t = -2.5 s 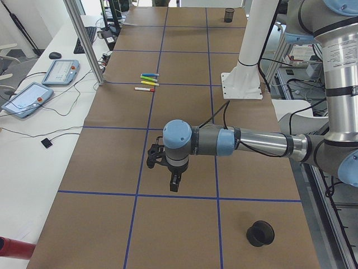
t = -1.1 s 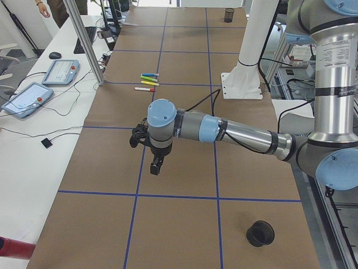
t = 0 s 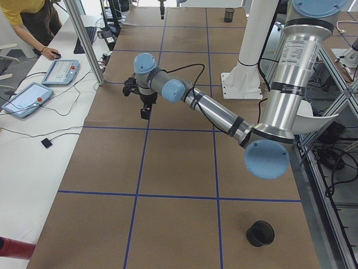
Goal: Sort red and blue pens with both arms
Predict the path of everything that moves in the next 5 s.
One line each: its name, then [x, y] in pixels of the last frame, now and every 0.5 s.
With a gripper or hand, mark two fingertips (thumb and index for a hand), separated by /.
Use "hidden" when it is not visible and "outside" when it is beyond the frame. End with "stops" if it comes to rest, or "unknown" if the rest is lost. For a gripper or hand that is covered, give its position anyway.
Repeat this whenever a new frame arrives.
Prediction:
hand on the left: [58, 52]/[60, 57] [59, 52]/[61, 55] [59, 52]/[62, 55] [59, 52]/[62, 55] [59, 52]/[62, 55] [61, 48]/[64, 52] [69, 37]/[73, 39] [74, 29]/[79, 31] [74, 29]/[79, 31] [71, 33]/[75, 36] [63, 43]/[63, 48]
robot's left gripper: [148, 118]/[154, 104] [155, 101]/[158, 89] [154, 95]/[157, 84] [153, 88]/[154, 79] [150, 92]/[152, 84] [151, 95]/[153, 88] [154, 92]/[155, 88] stops
robot's right gripper: [163, 22]/[163, 18] [164, 33]/[164, 28] [164, 35]/[165, 31] stops

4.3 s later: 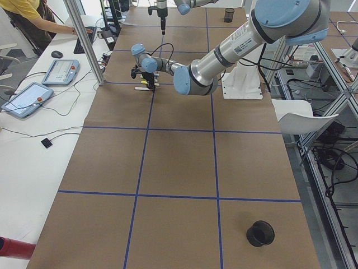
white marker with red cap: [144, 89] [145, 88] [145, 87] [148, 81] [161, 89] [180, 105] [199, 120] [220, 152] [237, 182] [246, 198] [255, 215]
hand on the left: [74, 29]/[79, 31] [66, 39]/[68, 43] [58, 49]/[56, 55] [58, 52]/[58, 56] [63, 49]/[65, 52] [69, 44]/[72, 47] [75, 40]/[79, 43] [67, 46]/[69, 49] [59, 51]/[60, 55] stops
robot's left gripper: [154, 92]/[155, 90] [155, 92]/[155, 90] [155, 87]/[155, 85] [161, 82]/[161, 80] [177, 88]/[177, 86] [195, 105]/[196, 103] [217, 132]/[219, 130] [240, 163]/[242, 160] [260, 195]/[262, 192] [275, 214]/[277, 211] [278, 233]/[281, 230]

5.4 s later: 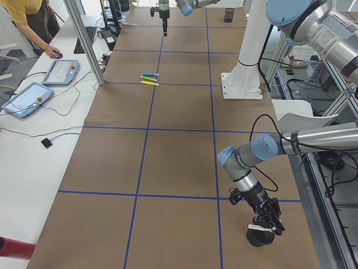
white marker with red cap: [262, 228] [271, 228] [276, 231] [275, 234] [270, 235] [266, 235] stops
robot's left gripper: [280, 236]/[283, 232] [291, 235]/[293, 232] [297, 236]/[299, 232] [299, 245]/[301, 241] [298, 244]/[299, 240] [294, 248]/[300, 234] [288, 248]/[297, 228] [271, 226]/[281, 208] [244, 208]/[253, 191] [216, 200]/[223, 181] [191, 185]/[194, 166]

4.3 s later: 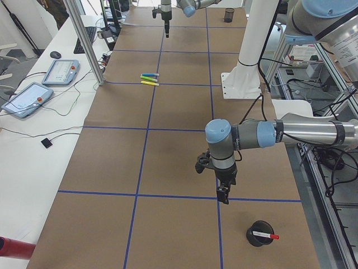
robot's left gripper: [227, 203]/[234, 186] [199, 191]/[204, 172] [183, 179]/[184, 160] [175, 182]/[175, 163] [174, 183]/[176, 163] [175, 185]/[176, 165] [175, 186]/[176, 166] stops
robot's right gripper: [168, 40]/[168, 35] [168, 40]/[168, 35] [168, 41]/[168, 35] [166, 47]/[167, 42] [159, 60]/[161, 53] [156, 70]/[159, 63] [156, 75]/[158, 69] [158, 77]/[159, 73] [159, 77]/[159, 74] stops

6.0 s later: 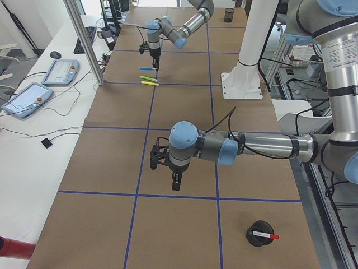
blue marker: [148, 69] [153, 56] [159, 43] [165, 30] [179, 21] [192, 15] [207, 9] [221, 4] [228, 2] [234, 1] [233, 3]
hand on the left: outside outside outside outside outside outside [271, 48]/[271, 52] [267, 55]/[267, 60] outside outside outside
robot's right gripper: [157, 72]/[158, 71] [160, 61]/[160, 59] [164, 47]/[164, 46] [174, 32]/[174, 31] [188, 21]/[187, 20] [202, 12]/[201, 11] [217, 5]/[216, 4] outside outside outside outside

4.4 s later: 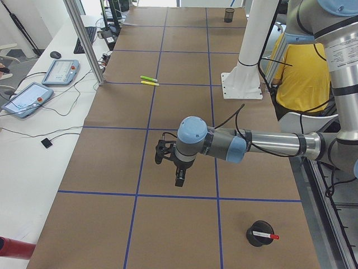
blue marker: [234, 1] [233, 3] [232, 5] [231, 9] [229, 13] stops
hand on the left: outside outside [288, 79]/[287, 77] [288, 82]/[286, 79] [287, 84]/[285, 82] [287, 86]/[284, 84] [286, 86]/[283, 84] [285, 87]/[282, 84] [284, 86]/[280, 84] [282, 86]/[279, 83] [281, 85]/[277, 83]
hand on the right: outside outside [292, 73]/[287, 72] [291, 77]/[287, 75] [291, 81]/[287, 79] [290, 83]/[287, 81] [290, 83]/[286, 81] [289, 83]/[286, 82] [288, 84]/[285, 83] [287, 86]/[284, 84] [286, 87]/[284, 85]
robot's left gripper: [178, 183]/[180, 164] [177, 183]/[180, 163] [177, 182]/[180, 162] [177, 182]/[180, 163] [179, 184]/[181, 165] [179, 187]/[182, 167] [178, 190]/[180, 170] [174, 188]/[176, 168] [169, 186]/[171, 167] stops
robot's right gripper: outside outside [239, 1]/outside [233, 4]/[228, 1] [215, 1]/outside [192, 4]/outside [175, 11]/[173, 6] [173, 8]/[172, 3] [180, 10]/[179, 5] stops

